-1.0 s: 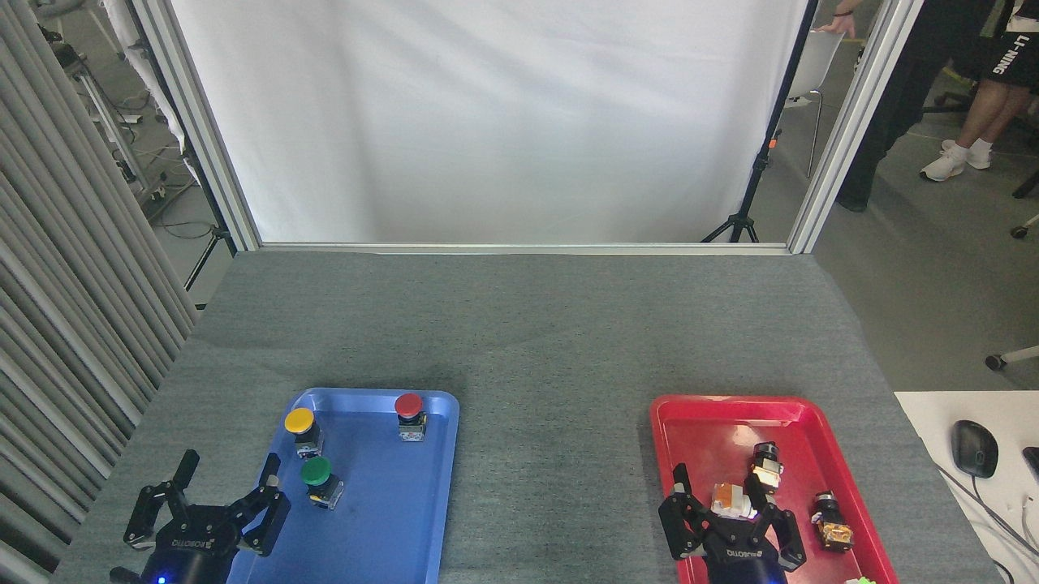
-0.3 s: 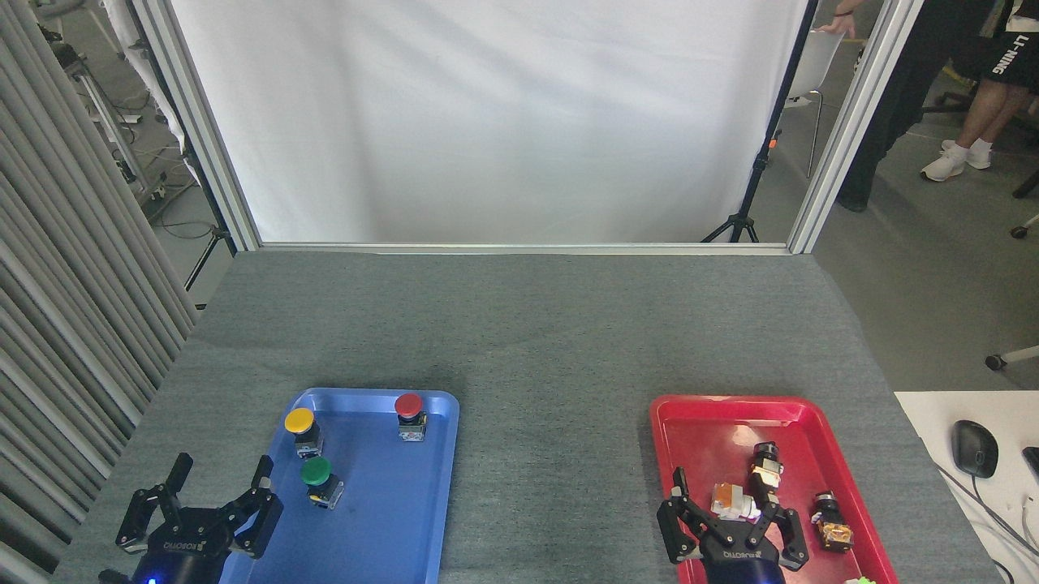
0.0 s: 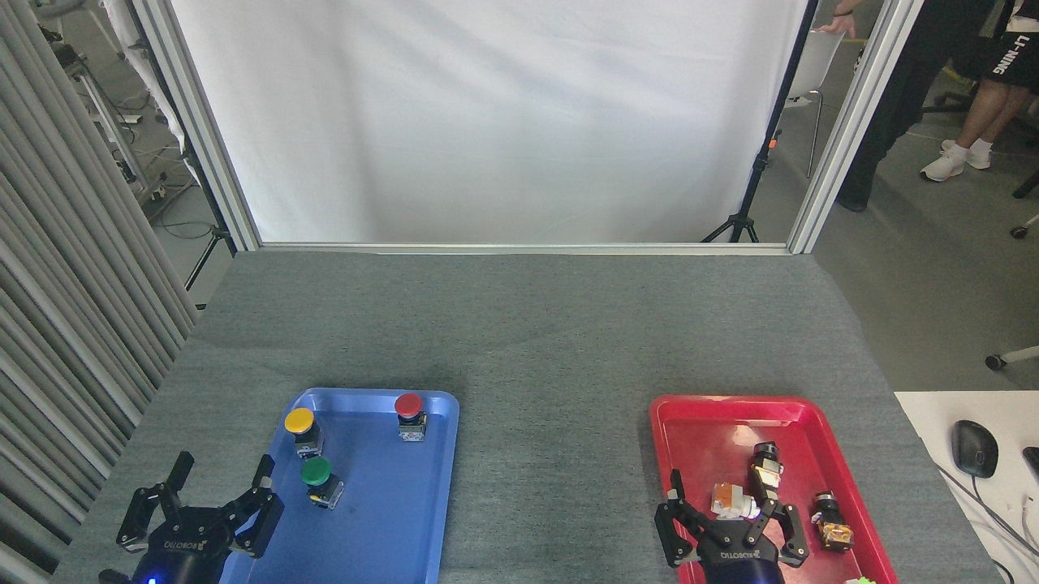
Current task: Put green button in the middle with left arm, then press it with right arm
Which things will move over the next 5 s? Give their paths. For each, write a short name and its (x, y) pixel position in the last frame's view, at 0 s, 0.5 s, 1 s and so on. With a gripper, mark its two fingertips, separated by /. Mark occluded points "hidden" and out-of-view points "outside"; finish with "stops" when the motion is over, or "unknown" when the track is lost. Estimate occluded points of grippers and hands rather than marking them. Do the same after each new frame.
green push button: (321, 482) (321, 482) (321, 482) (321, 482) (321, 482) (321, 482) (321, 482) (321, 482) (379, 468) (529, 444) (568, 472)
robot's left gripper: (187, 450)/(262, 451) (187, 449)/(261, 450) (193, 454)/(266, 457) (195, 464)/(268, 467) (208, 468)/(278, 473) (257, 492)/(318, 503) (280, 476)/(334, 488) (322, 466)/(333, 469) (373, 442)/(373, 442) (541, 426)/(541, 426) (574, 455)/(574, 455)
robot's right gripper: (749, 474)/(678, 474) (752, 467)/(680, 470) (780, 463)/(706, 463) (782, 464)/(708, 463) (778, 469)/(704, 465) (778, 476)/(704, 470) (784, 470)/(710, 465) (808, 487)/(732, 481) (784, 481)/(710, 481) (783, 475)/(710, 470) (767, 465)/(696, 458)

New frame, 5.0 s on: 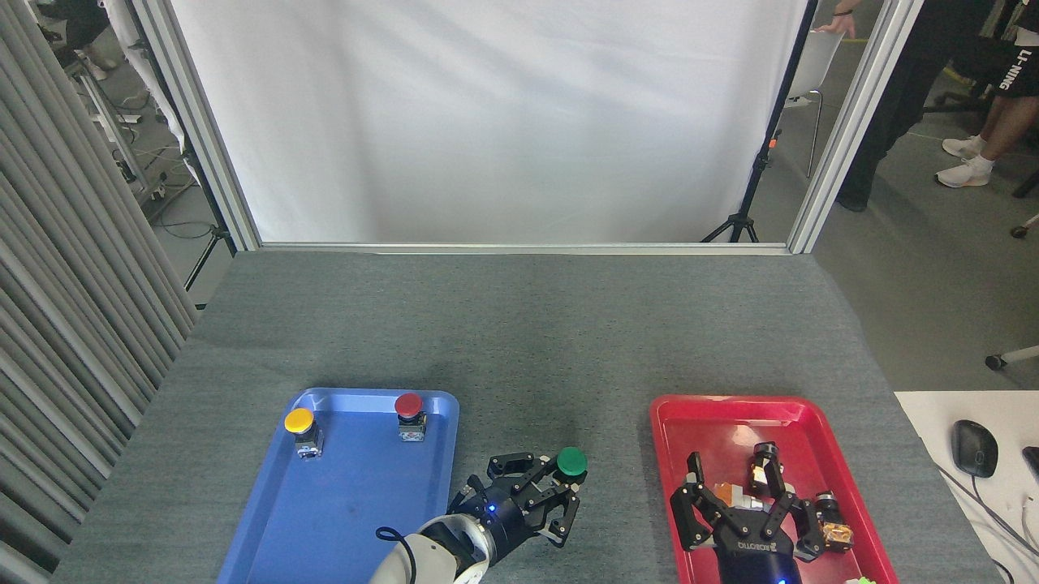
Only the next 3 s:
robot's left gripper: (576, 457)/(576, 457) (564, 449)/(603, 486) (538, 441)/(590, 482) (362, 461)/(424, 479) (177, 469)/(252, 463) (144, 481)/(219, 473) (172, 465)/(244, 459)
robot's right gripper: (766, 464)/(695, 457) (735, 458)/(674, 451) (682, 443)/(673, 442) (605, 446)/(605, 446) (584, 472)/(584, 472) (639, 424)/(606, 424) (763, 471)/(689, 464)

